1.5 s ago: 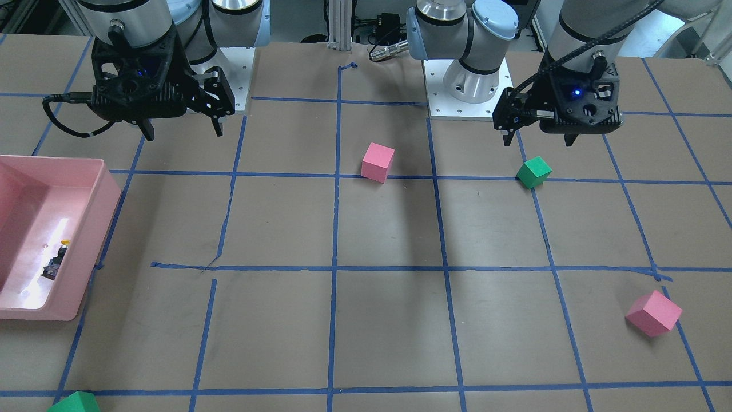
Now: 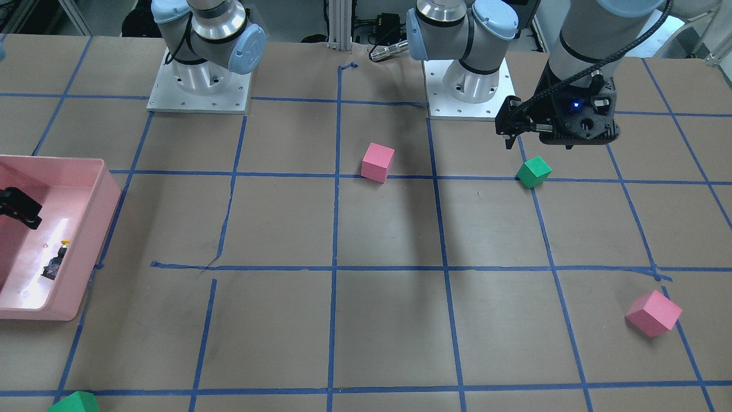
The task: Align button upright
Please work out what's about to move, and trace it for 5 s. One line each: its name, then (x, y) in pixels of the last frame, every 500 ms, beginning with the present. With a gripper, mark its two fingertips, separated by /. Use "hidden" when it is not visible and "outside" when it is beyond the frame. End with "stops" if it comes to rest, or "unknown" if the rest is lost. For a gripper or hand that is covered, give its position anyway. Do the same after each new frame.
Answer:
robot's left gripper: (566, 141)/(511, 143) (567, 141)/(512, 143) (568, 135)/(513, 138) (565, 124)/(510, 126) (561, 112)/(506, 114) (565, 109)/(510, 112) (568, 111)/(512, 113) (561, 120)/(503, 120) (561, 131)/(503, 131) (556, 133)/(500, 134) (553, 133)/(498, 135)
robot's right gripper: (16, 199)/outside (22, 207)/outside (31, 215)/outside (37, 220)/outside (40, 220)/outside (13, 220)/(3, 218) outside outside (26, 240)/outside (30, 232)/outside (34, 230)/outside

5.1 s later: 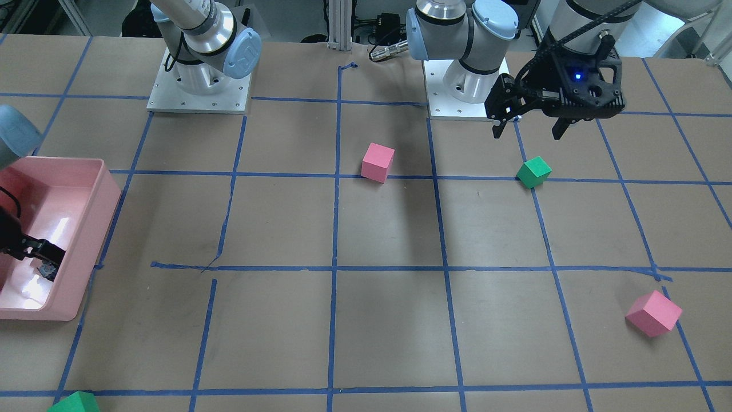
yellow-capped push button: (53, 263) (49, 264) (45, 265) (43, 265) (43, 265) (40, 263) (38, 261) (25, 255) (23, 247) (29, 238) (32, 230)
robot's right gripper: (32, 230)/outside outside outside (13, 237)/outside (28, 239)/outside (36, 239)/outside (33, 236)/outside (13, 230)/outside (1, 221)/outside (4, 207)/outside (24, 197)/outside

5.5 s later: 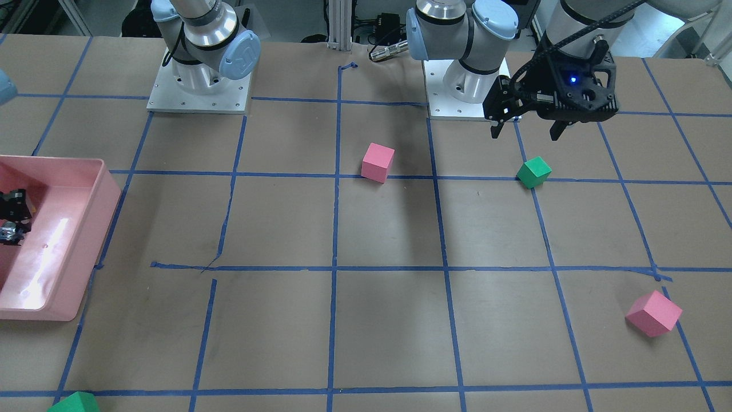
yellow-capped push button: (9, 228) (115, 228) (220, 229) (286, 234) (316, 244) (344, 253) (349, 253) stops
robot's left gripper: (551, 134)/(496, 134) (554, 138)/(498, 139) (545, 144)/(490, 143) (541, 147)/(487, 145) (541, 146)/(486, 145) (542, 146)/(487, 145) (542, 146)/(488, 145) (549, 144)/(493, 144) (542, 149)/(486, 145) (540, 162)/(485, 159) (535, 179)/(483, 179)
robot's right gripper: (4, 197)/outside (49, 203)/(17, 210) (206, 207)/(179, 214) (307, 214)/(285, 221) (330, 223)/(310, 228) (335, 228)/(315, 233) (335, 224)/(316, 229) (344, 215)/(308, 228) (298, 211)/(254, 225) (210, 183)/(150, 193) (191, 149)/(124, 157)

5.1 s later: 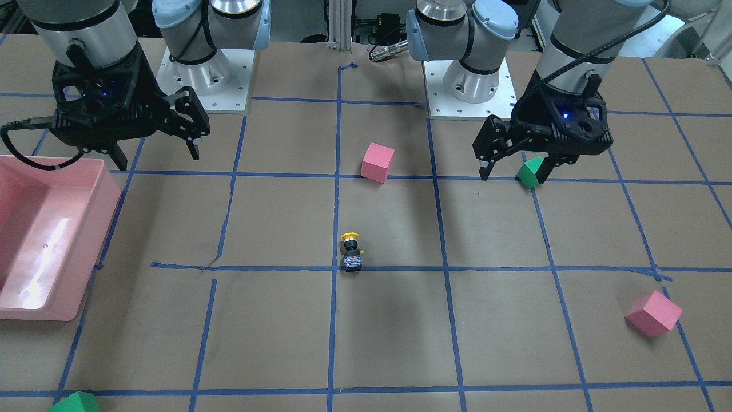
robot's left gripper: (531, 182)/(480, 182) (486, 207)/(439, 205) (437, 214)/(394, 215) (405, 215)/(363, 219) (388, 226)/(349, 231) (383, 232)/(346, 238) (378, 235)/(342, 240) (372, 236)/(340, 240) (368, 237)/(342, 240) (362, 238)/(345, 240) (353, 231)/(337, 236)
robot's right gripper: (190, 146)/(123, 154) (191, 132)/(124, 138) (195, 134)/(129, 140) (195, 135)/(129, 141) (191, 136)/(125, 142) (190, 136)/(122, 142) stops

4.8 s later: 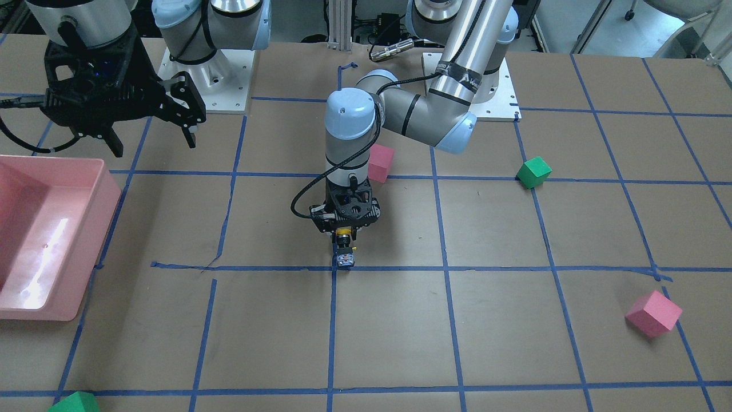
yellow-capped push button: (344, 248) (341, 238) (332, 231) (328, 227) (330, 225) (331, 224) stops
robot's left gripper: (356, 234)/(339, 238) (350, 223)/(335, 231) (334, 214)/(324, 227) (328, 209)/(320, 224) (329, 207)/(323, 222) (328, 202)/(323, 217) (330, 203)/(326, 219) (332, 200)/(326, 222) (341, 196)/(332, 233) (377, 213)/(365, 251) (467, 201)/(437, 231)

